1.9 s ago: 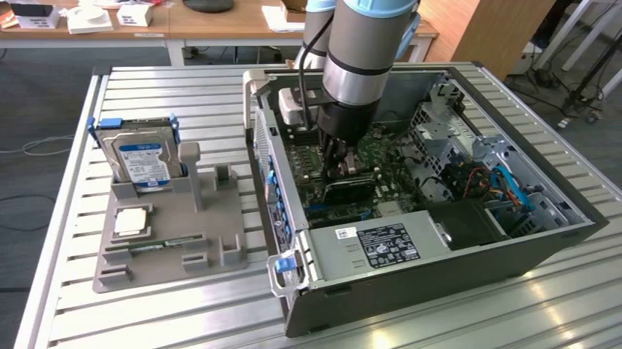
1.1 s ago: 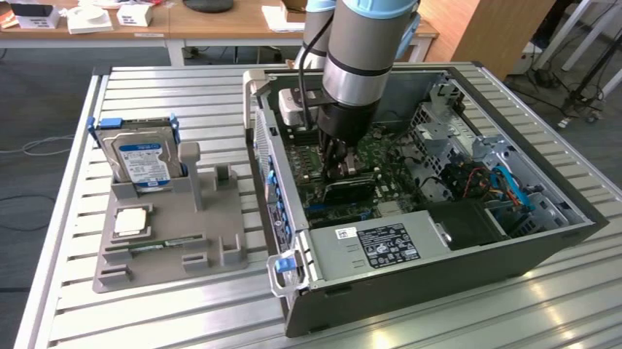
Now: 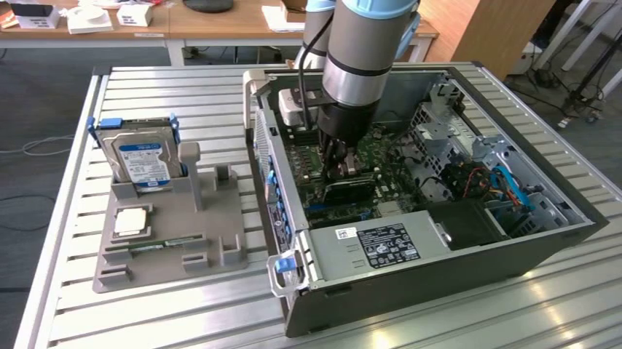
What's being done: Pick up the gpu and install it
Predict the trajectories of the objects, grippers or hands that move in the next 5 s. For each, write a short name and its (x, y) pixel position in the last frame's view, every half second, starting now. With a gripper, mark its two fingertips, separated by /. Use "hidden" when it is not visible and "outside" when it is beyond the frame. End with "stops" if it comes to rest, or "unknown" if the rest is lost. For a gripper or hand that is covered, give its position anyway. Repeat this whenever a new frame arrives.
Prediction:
black robot gripper: (326, 179)/(325, 174) (326, 179)/(325, 174) (326, 178)/(325, 173) (326, 176)/(325, 172) (324, 175)/(323, 170) (323, 174)/(322, 169) (322, 173)/(320, 168) (320, 172)/(318, 166) (321, 173)/(318, 163) (323, 174)/(319, 159) (326, 173)/(322, 157)

